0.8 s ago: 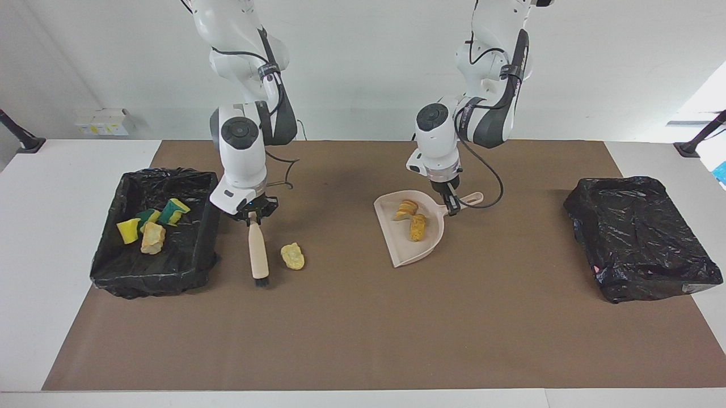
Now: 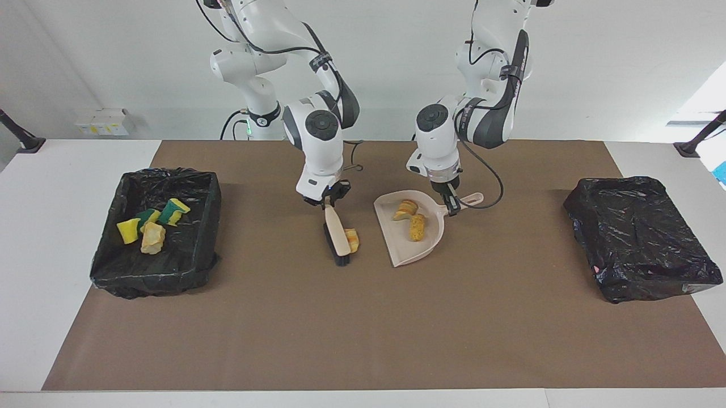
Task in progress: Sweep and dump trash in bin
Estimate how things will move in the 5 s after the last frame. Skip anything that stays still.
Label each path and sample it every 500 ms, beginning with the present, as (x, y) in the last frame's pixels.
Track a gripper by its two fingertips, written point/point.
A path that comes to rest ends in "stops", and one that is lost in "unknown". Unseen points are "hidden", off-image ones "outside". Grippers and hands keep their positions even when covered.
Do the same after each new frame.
beige hand brush: (336, 231) (375, 208) (392, 196) (375, 196) (359, 187) (365, 165) (393, 167) stops
pale pink dustpan: (413, 226) (413, 226) (413, 226) (413, 226) (413, 226) (432, 224) (471, 221) (554, 220) (644, 214) (678, 220) (687, 213)
pale yellow pastry piece: (351, 240) (392, 211) (404, 207) (398, 210) (394, 213) (410, 212) (446, 208) (523, 205) (605, 200) (642, 206) (640, 206)
small striped croissant: (406, 209) (408, 210) (416, 211) (415, 211) (414, 212) (432, 211) (469, 207) (548, 206) (635, 202) (672, 206) (660, 204)
golden brown nugget: (417, 228) (418, 228) (420, 229) (420, 229) (420, 229) (441, 227) (481, 224) (565, 222) (657, 217) (688, 225) (658, 224)
robot's left gripper: (449, 207)/(452, 215) (449, 207)/(452, 215) (449, 207)/(452, 215) (449, 207)/(452, 215) (450, 208)/(453, 215) (471, 204)/(475, 212) (512, 198)/(518, 205) (594, 195)/(604, 202) (695, 184)/(706, 192) outside outside
robot's right gripper: (325, 207)/(332, 205) (363, 188)/(370, 184) (376, 179)/(382, 175) (358, 182)/(365, 180) (347, 166)/(355, 164) (359, 144)/(367, 144) (388, 150)/(395, 149) (390, 154)/(402, 154) (382, 146)/(410, 144) (344, 145)/(374, 138) (288, 160)/(320, 147)

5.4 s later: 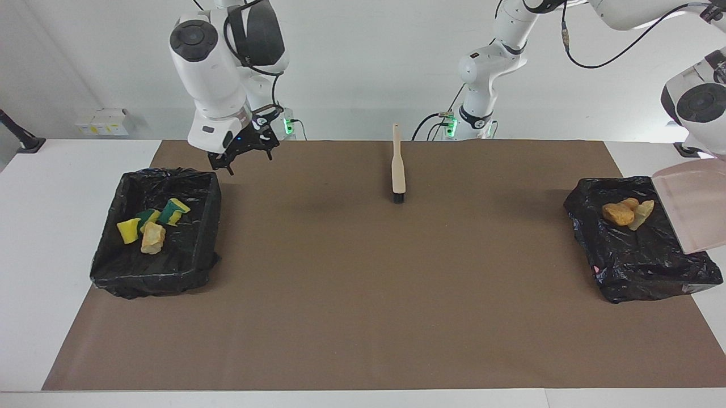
pale pink dustpan: (700, 204) (693, 210) (605, 237) (499, 261) (441, 267) (418, 271) (401, 273) stops
robot's left gripper: outside outside (659, 202)/(669, 211) (518, 222)/(529, 228) (442, 224)/(453, 226) (400, 231)/(410, 231) (392, 236)/(410, 236) (419, 229)/(453, 226) (492, 180)/(530, 177) (547, 150)/(586, 149) (551, 140)/(591, 141)
robot's right gripper: (235, 172)/(270, 158) (173, 180)/(214, 174) (173, 161)/(213, 161) stops

